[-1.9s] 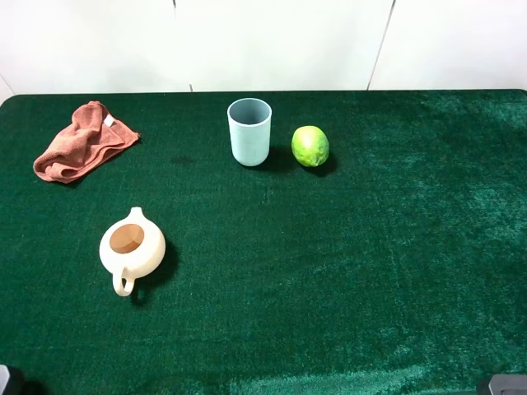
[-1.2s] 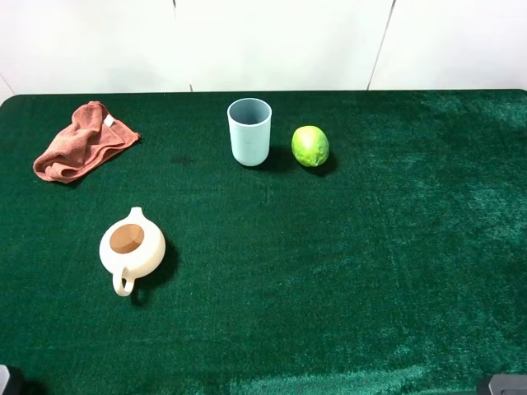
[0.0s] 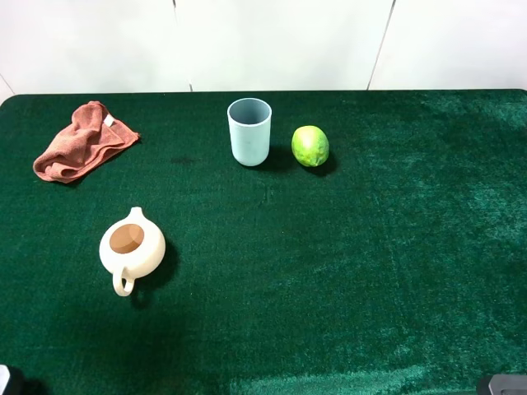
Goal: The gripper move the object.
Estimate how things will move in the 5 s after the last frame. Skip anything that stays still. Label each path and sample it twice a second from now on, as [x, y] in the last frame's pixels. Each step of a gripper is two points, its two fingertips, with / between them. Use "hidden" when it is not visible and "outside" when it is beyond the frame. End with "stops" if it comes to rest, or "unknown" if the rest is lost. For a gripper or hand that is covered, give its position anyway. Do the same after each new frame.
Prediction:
salmon pink towel: [84, 144] [84, 144] [84, 144] [84, 144] [84, 144] [84, 144] [84, 143] [83, 143] [79, 134] [69, 117] [56, 108]
black robot gripper: outside outside [0, 86]/[36, 91] [7, 110]/[74, 115] [35, 136]/[94, 138] [55, 144]/[107, 146] [69, 144]/[100, 145] [83, 143]/[94, 144] [82, 135]/[88, 136] [74, 117]/[81, 118] [60, 104]/[67, 105]

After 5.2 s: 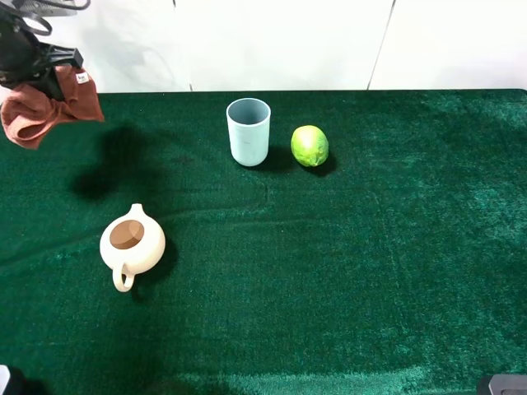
salmon pink towel: [51, 105] [58, 104] [97, 109] [150, 125] [192, 147] [232, 170] [241, 205] [231, 238] [219, 256] [221, 254] [221, 259]
black robot gripper: [55, 100]/[63, 101] [63, 101]/[71, 102] [103, 106]/[111, 108] [155, 120]/[163, 122] [199, 142]/[207, 144] [238, 172]/[246, 174] [246, 209]/[254, 211] [235, 241]/[243, 244] [223, 261]/[231, 263] [224, 259]/[232, 262] [196, 251]/[245, 269]

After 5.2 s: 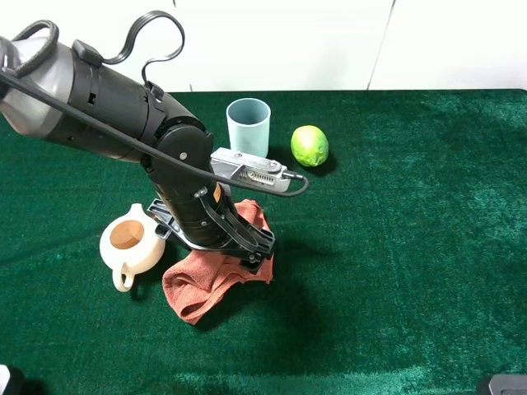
black robot gripper: [182, 247]/[252, 272] [178, 232]/[252, 260] [175, 218]/[251, 247] [118, 197]/[205, 232] [36, 162]/[136, 194] [0, 128]/[59, 144] outside outside outside outside outside

